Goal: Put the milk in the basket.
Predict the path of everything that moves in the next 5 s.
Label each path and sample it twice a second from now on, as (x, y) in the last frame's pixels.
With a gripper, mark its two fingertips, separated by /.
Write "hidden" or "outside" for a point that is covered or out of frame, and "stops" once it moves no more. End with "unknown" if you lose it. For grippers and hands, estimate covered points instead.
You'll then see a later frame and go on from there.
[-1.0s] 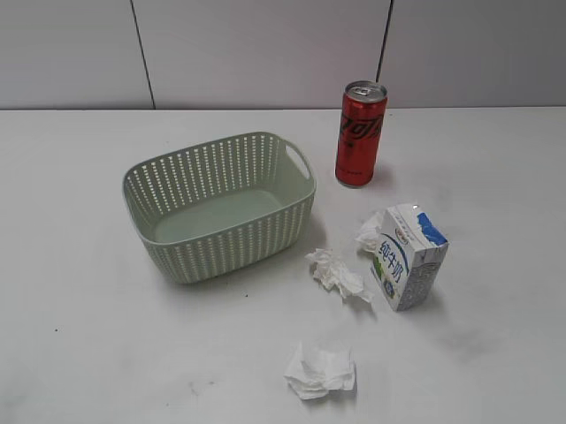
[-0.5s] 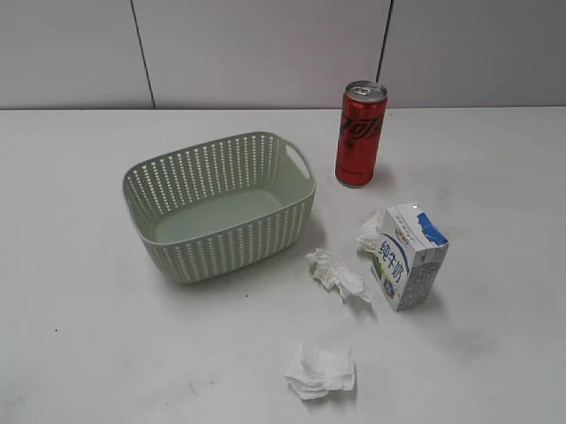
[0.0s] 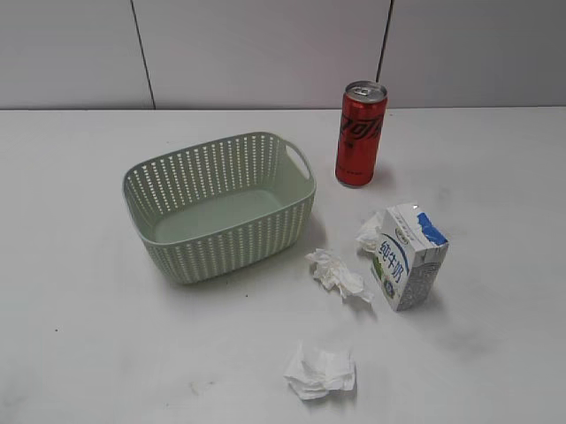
white and blue milk carton: (409, 257) (409, 257) (409, 257) (409, 257) (409, 257) (409, 257) (410, 256) (414, 252) (393, 199) (326, 129) (247, 139)
robot's right gripper: outside outside outside (440, 176)/(501, 157) (401, 221)/(456, 206) (384, 251)/(434, 237) (386, 265)/(423, 254) (395, 262)/(421, 254) (395, 201)/(421, 193) (299, 89)/(327, 84) (221, 146)/(246, 136)

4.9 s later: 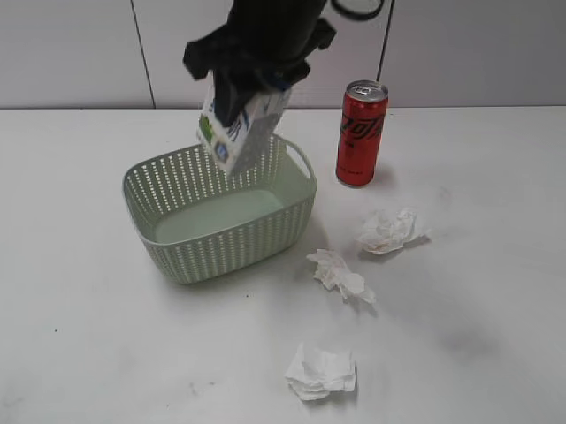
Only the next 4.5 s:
white and blue milk carton: (244, 123) (256, 189) (244, 193) stops
robot's right gripper: (226, 116)/(253, 108) (240, 190)/(261, 178) (219, 195)/(260, 173) (243, 81)/(294, 61) outside (560, 131)/outside outside outside stops

